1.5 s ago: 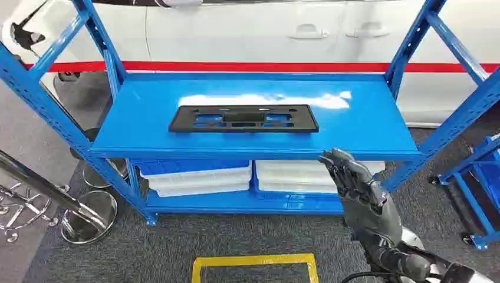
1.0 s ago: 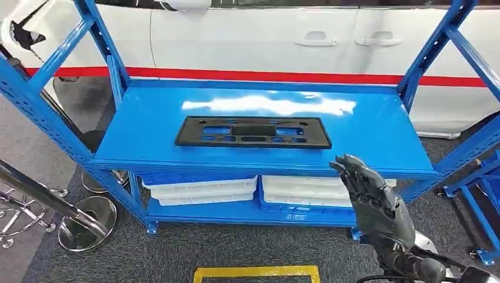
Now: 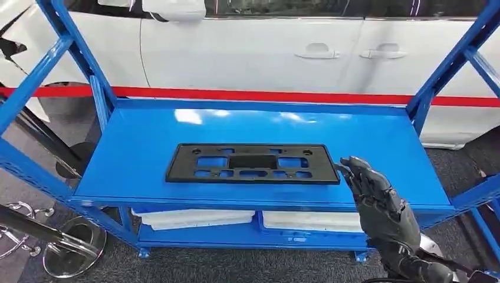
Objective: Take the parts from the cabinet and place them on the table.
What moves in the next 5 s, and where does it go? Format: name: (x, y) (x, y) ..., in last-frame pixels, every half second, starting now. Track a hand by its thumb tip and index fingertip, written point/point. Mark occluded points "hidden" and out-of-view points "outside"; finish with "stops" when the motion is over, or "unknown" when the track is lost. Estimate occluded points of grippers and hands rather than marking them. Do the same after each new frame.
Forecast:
black plastic license plate bracket: (252, 163) (251, 179) (250, 195) (249, 199) (244, 197) (242, 198) (242, 199) (240, 199) (236, 198) (231, 198) (240, 197)
right robot hand: (359, 203)/(336, 165) (307, 200)/(303, 153) (254, 196)/(271, 141) (236, 216)/(227, 181) (231, 228)/(226, 180) (242, 227)/(231, 188) (254, 228)/(236, 197) (262, 232)/(243, 198) (256, 230)/(234, 201) (240, 226)/(213, 205) (224, 225)/(194, 206)

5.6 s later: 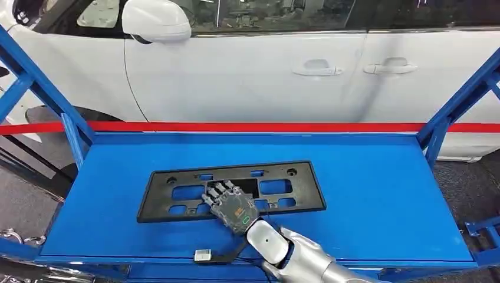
black plastic license plate bracket: (231, 192) (261, 170) (280, 170) (264, 163) (277, 177) (290, 191) (309, 219) (335, 269) (345, 259) (349, 244) (341, 239)
right robot hand: (220, 213)/(203, 196) (246, 185)/(235, 168) (264, 181)/(255, 162) (272, 195)/(263, 163) (282, 213)/(267, 179) (292, 231)/(271, 196) (300, 250)/(276, 212) (305, 262)/(284, 221) (316, 256)/(296, 216) (323, 246)/(304, 207) (321, 246)/(301, 205)

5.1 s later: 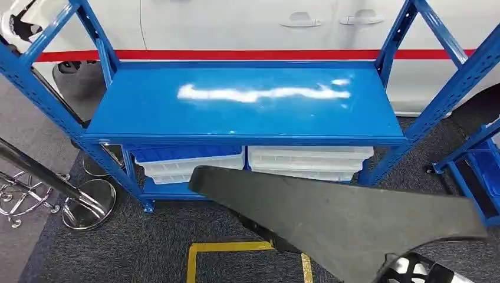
black plastic license plate bracket: (340, 238) (337, 241) (335, 244) (332, 246) (339, 248) (345, 249) (352, 250) (360, 255) (365, 259) (353, 266) (352, 274)
right robot hand: (320, 246)/(301, 205) (322, 245)/(302, 203) (323, 244)/(303, 201) (324, 242)/(305, 199) (324, 251)/(306, 210) (324, 261)/(307, 220) (324, 270)/(309, 231) (335, 274)/(316, 241) (340, 278)/(319, 248) (324, 279)/(303, 247) (306, 280)/(285, 252)

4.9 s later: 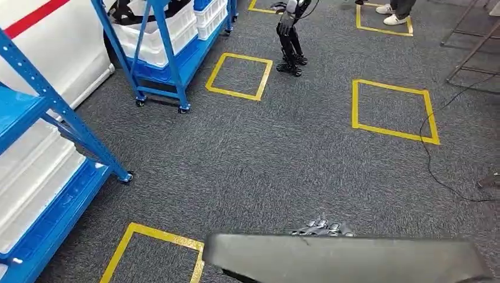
black plastic license plate bracket: (344, 272) (372, 281) (360, 278) (363, 278) (363, 278) (358, 273) (350, 269) (341, 262) (328, 251) stops
right robot hand: (311, 280)/(291, 246) (292, 282)/(269, 268) (289, 282)/(266, 262) (294, 282)/(272, 262) (296, 282)/(275, 260) (292, 282)/(271, 255) (287, 282)/(266, 255) (287, 282)/(266, 249) (286, 280)/(264, 246) stops

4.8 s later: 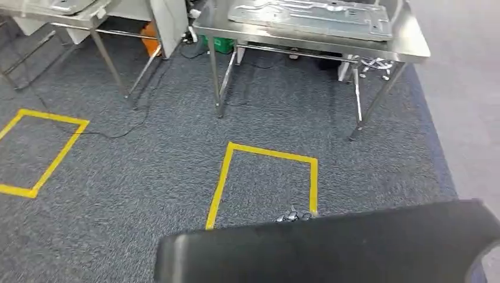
black plastic license plate bracket: (328, 254) (320, 246) (315, 243) (312, 240) (312, 236) (311, 233) (299, 231) (273, 223) (272, 221) (276, 220) (277, 219)
right robot hand: (287, 281)/(266, 247) (291, 278)/(266, 241) (294, 276)/(267, 239) (296, 273)/(267, 237) (296, 270)/(267, 237) (295, 268)/(266, 237) (293, 266)/(264, 236) (287, 260)/(262, 230) (287, 258)/(263, 228) stops

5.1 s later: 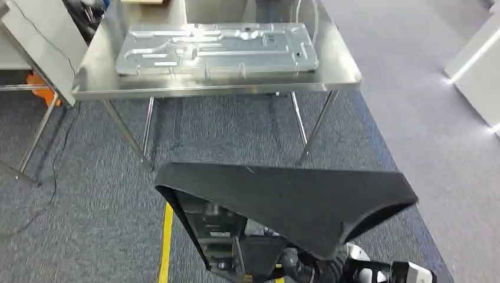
black plastic license plate bracket: (277, 219) (281, 211) (281, 214) (304, 208) (314, 210) (314, 207) (311, 213) (307, 218) (311, 213) (328, 163) (330, 82)
right robot hand: (289, 256)/(266, 227) (291, 252)/(270, 223) (291, 255)/(269, 227) (300, 254)/(277, 223) (303, 252)/(279, 224) (306, 253)/(273, 222) (303, 254)/(275, 225) (303, 258)/(272, 229) (307, 254)/(275, 225) (323, 211)/(308, 180) (334, 125)/(344, 94)

